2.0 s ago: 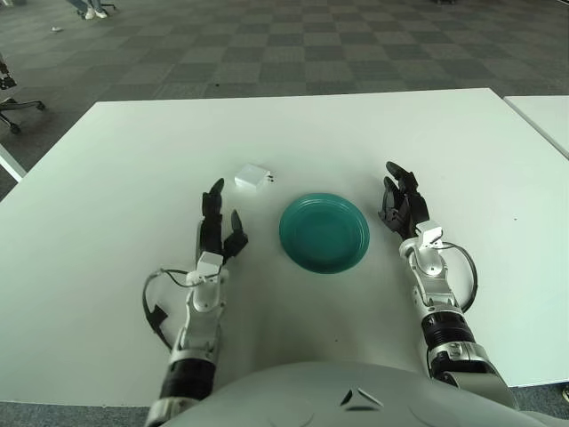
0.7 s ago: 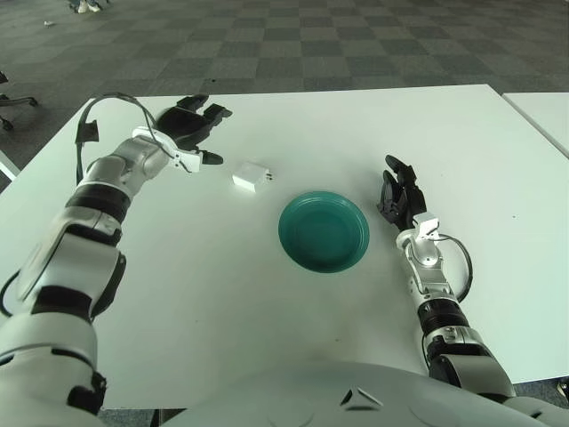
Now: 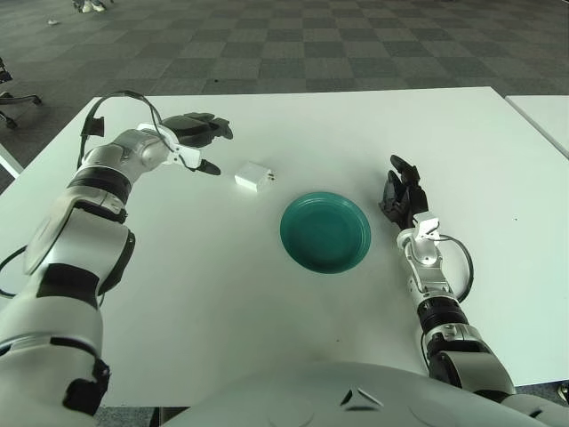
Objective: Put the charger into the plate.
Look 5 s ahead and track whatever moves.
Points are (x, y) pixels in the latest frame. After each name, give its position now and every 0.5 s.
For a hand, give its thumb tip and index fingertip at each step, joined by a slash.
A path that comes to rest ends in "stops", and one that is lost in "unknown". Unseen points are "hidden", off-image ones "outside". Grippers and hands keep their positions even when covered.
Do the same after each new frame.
left robot hand: (220, 173)/(231, 137) (227, 178)/(237, 146) (233, 178)/(244, 147) (245, 179)/(257, 148) (250, 181)/(261, 150) (252, 184)/(264, 152) (254, 186)/(266, 154) (253, 189)/(264, 158) (254, 191)/(265, 160) (253, 192)/(263, 162) (254, 197)/(262, 166)

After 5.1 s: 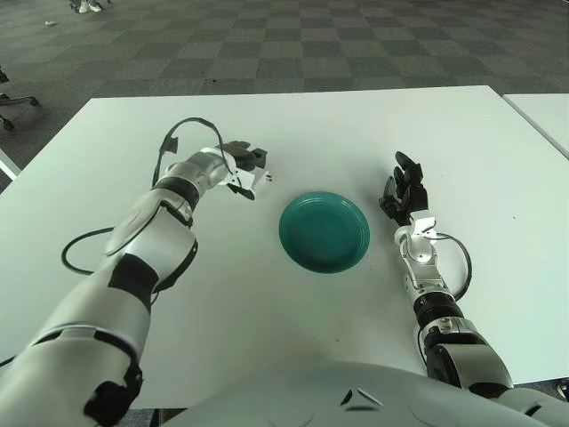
white charger: (252, 177) (252, 177) (252, 177) (252, 175) (252, 173) (256, 168) (271, 154) (291, 137) (309, 181) (323, 213) (324, 230)
left robot hand: (254, 198)/(262, 167) (254, 200)/(261, 167) (259, 197)/(261, 166) (262, 192)/(262, 163) (263, 190)/(264, 162) (268, 183)/(265, 154) (280, 172)/(283, 138) (296, 161)/(310, 120) (307, 203)/(330, 169) (315, 235)/(345, 207) (314, 250)/(347, 225)

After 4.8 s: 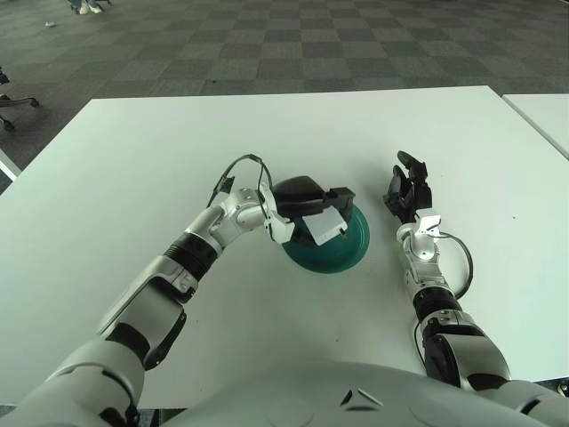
white charger: (325, 225) (324, 234) (329, 234) (333, 237) stops
left robot hand: (315, 246)/(348, 220) (315, 254)/(347, 230) (321, 254)/(351, 225) (324, 253)/(356, 223) (323, 251)/(363, 216) (319, 241)/(362, 191) (306, 204)/(334, 147) (269, 163)/(266, 129) (240, 174)/(230, 157) (245, 191)/(238, 162) (248, 195)/(246, 165)
right robot hand: (396, 165)/(398, 152) (393, 165)/(396, 151) (389, 165)/(396, 151) (386, 165)/(395, 151) (374, 166)/(385, 151) (372, 166)/(381, 150) (376, 165)/(383, 149) (380, 165)/(383, 151) (381, 166)/(384, 153) (380, 167)/(383, 154) (382, 171)/(384, 159)

